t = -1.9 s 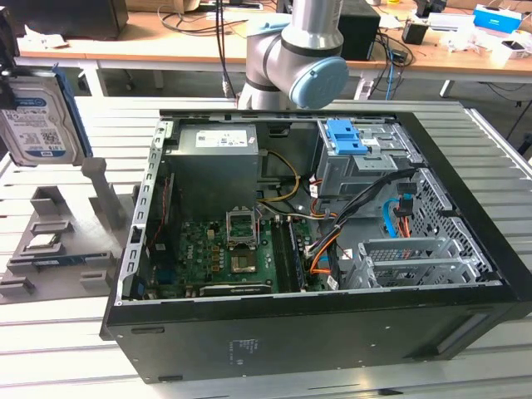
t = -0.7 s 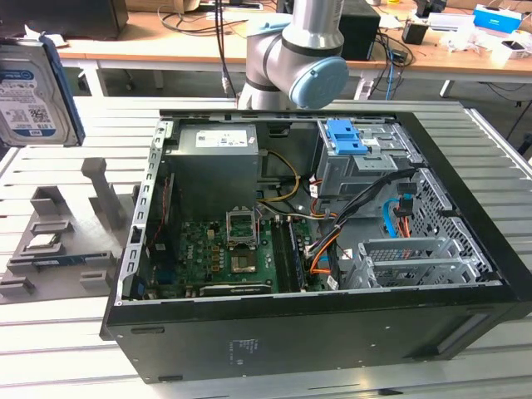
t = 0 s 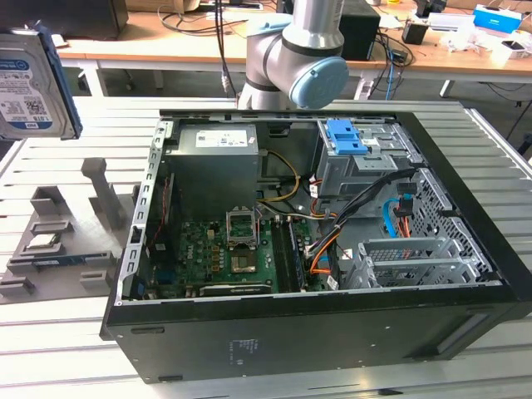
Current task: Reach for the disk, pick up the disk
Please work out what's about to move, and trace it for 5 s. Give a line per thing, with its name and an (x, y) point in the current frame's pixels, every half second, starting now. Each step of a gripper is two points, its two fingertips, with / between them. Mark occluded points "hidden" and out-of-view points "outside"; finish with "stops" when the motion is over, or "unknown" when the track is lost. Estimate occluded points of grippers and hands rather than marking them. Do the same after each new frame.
hard disk in blue caddy: (23, 85) (18, 72) (13, 60) (9, 50) (7, 43) (11, 43) (22, 43) (37, 44) (53, 44) (68, 44) (82, 44)
gripper: outside outside outside outside outside outside outside (10, 20)/(1, 29) (25, 21)/(16, 29) (39, 21)/(31, 30) (56, 21)/(48, 30)

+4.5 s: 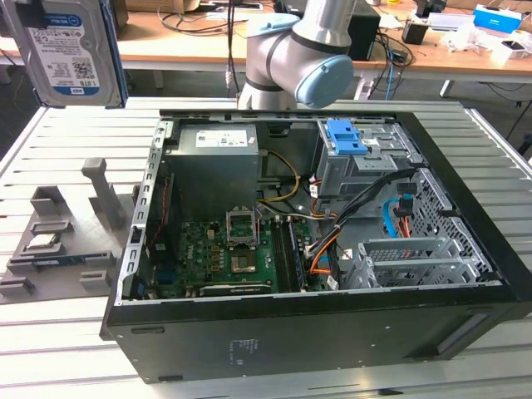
hard disk in blue caddy: (68, 44) (82, 44) (96, 44) (110, 44) (124, 44) (138, 45) (151, 45) (162, 45) (178, 45) (194, 46) (206, 46)
gripper: (39, 21)/(31, 30) (56, 21)/(48, 30) (68, 22)/(62, 30) (84, 22)/(78, 31) (97, 22)/(91, 31) (112, 23)/(107, 32) (127, 23)/(123, 32) (141, 24)/(138, 32) (154, 24)/(151, 33) (172, 25)/(171, 33) (186, 25)/(185, 34)

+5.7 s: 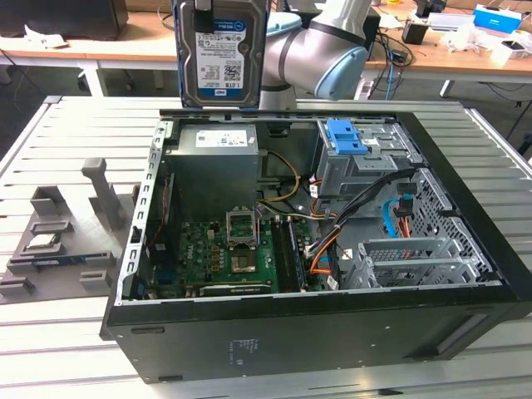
hard disk in blue caddy: (220, 47) (238, 47) (246, 47) (248, 49) (248, 55) (248, 59) (249, 64) (249, 70) (250, 76) (251, 86) (252, 97)
gripper: (201, 26)/(201, 34) (216, 26)/(217, 35) (224, 26)/(225, 35) (224, 28)/(225, 36) (224, 32)/(225, 41) (224, 37)/(225, 46) (224, 40)/(225, 50) (224, 46)/(225, 57) (224, 53)/(225, 64) (224, 62)/(225, 74) (224, 69)/(225, 82)

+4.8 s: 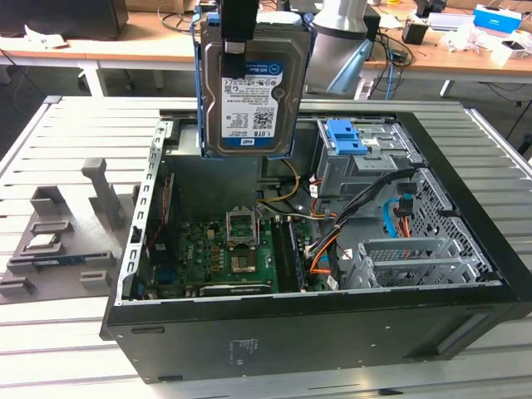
hard disk in blue caddy: (252, 92) (253, 104) (254, 116) (255, 129) (256, 145) (258, 161) (259, 173) (260, 180) (260, 184) (261, 188) (271, 188)
gripper: (224, 66)/(225, 79) (224, 77)/(225, 91) (224, 88)/(226, 103) (224, 98)/(226, 115) (224, 111)/(226, 129) (224, 130)/(226, 151) (224, 142)/(226, 164) (224, 156)/(226, 181) (225, 158)/(225, 184) (226, 154)/(224, 180) (230, 154)/(228, 180)

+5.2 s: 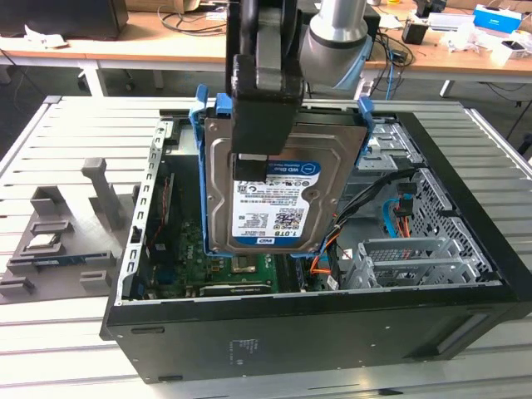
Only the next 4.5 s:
hard disk in blue caddy: (276, 188) (305, 188) (333, 188) (359, 188) (384, 188) (403, 190) (418, 191) (430, 192) (442, 194) (454, 195)
gripper: (239, 154)/(239, 180) (267, 154)/(269, 179) (295, 154)/(299, 179) (328, 153)/(334, 178) (349, 154)/(357, 178) (368, 156)/(377, 181) (383, 162)/(393, 186) (395, 166)/(406, 189) (415, 167)/(426, 189) (431, 168)/(443, 190)

